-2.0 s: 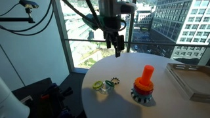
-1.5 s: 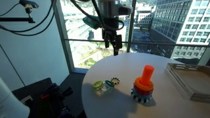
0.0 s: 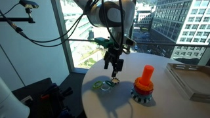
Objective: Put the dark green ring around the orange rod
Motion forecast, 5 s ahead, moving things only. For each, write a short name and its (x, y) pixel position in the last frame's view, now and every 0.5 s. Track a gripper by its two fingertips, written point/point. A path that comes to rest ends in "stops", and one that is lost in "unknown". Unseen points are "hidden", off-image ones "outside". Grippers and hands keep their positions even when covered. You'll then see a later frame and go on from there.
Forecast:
dark green ring: (110, 84) (110, 84) (110, 84) (110, 84) (110, 84) (109, 83) (109, 83) (111, 80) (114, 75) (122, 67) (129, 59)
gripper: (113, 77)/(106, 70) (112, 83)/(105, 75) (112, 86)/(105, 78) (112, 86)/(106, 78) (113, 87)/(106, 79) (113, 87)/(106, 80) (112, 87)/(107, 81) (114, 84)/(109, 79) (118, 78)/(113, 73) (126, 71)/(120, 66) (134, 62)/(128, 58)

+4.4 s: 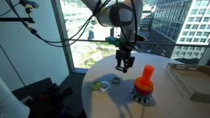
dark green ring: (120, 69) (127, 60) (136, 54) (140, 58) (143, 61) (146, 64) (148, 66) (147, 65) (145, 66) stops
gripper: (124, 73)/(119, 68) (132, 64)/(126, 60) (142, 58)/(135, 54) (148, 61)/(142, 57) (150, 67)/(144, 61) (154, 70)/(148, 64) (154, 71)/(149, 65) (153, 71)/(148, 64) (150, 72)/(146, 65) (148, 73)/(145, 65) (149, 73)/(146, 65)

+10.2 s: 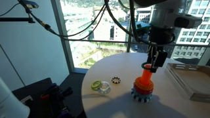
dark green ring: (148, 66) (147, 67) (148, 67) (149, 65) (148, 65) (148, 66) (147, 71) (145, 81) stops
gripper: (152, 72)/(149, 64) (151, 72)/(148, 64) (152, 72)/(149, 64) (153, 71)/(150, 63) (154, 70)/(150, 62) (152, 72)/(148, 64) (151, 74)/(148, 66) (147, 74)/(143, 64) (139, 66)/(133, 58) (139, 51)/(129, 46) (132, 35)/(121, 34)

